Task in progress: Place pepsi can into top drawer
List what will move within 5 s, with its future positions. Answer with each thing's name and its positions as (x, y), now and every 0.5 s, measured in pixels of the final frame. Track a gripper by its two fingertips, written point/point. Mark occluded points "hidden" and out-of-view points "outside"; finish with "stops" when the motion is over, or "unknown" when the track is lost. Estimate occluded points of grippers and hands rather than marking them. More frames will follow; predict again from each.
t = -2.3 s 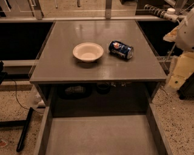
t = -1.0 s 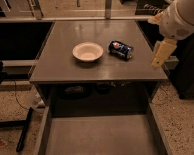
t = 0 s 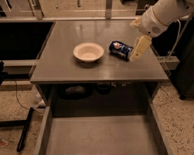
robot gripper with yellow fingers: (132, 60)/(130, 25) (126, 61)/(128, 29) (121, 59)/(126, 29) (119, 58)/(127, 31) (118, 58)/(127, 34) (119, 59)/(127, 35) (120, 60)/(128, 37) (120, 57)/(126, 41) (120, 55)/(125, 42) stops

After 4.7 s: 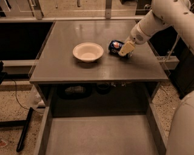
blue Pepsi can: (121, 49) (121, 49) (122, 51) (134, 52) (142, 63) (146, 82) (145, 104) (138, 110) (119, 128) (111, 129) (106, 120)
robot gripper with yellow fingers: (121, 54)/(124, 43) (121, 55)/(125, 43) (123, 56)/(127, 43) (135, 59)/(138, 44) (143, 72)/(146, 54) (148, 93)/(151, 72) (146, 115)/(149, 95) (139, 121)/(143, 101) (119, 138)/(123, 120) (111, 138)/(115, 121) (106, 129)/(110, 114)

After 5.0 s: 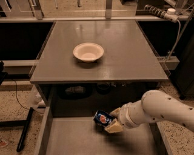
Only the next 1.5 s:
blue Pepsi can: (106, 120) (109, 115) (109, 114) (109, 113)
robot gripper with yellow fingers: (106, 129)/(110, 114) (108, 124)/(113, 109) (108, 123)/(113, 108) (108, 122)/(113, 107)

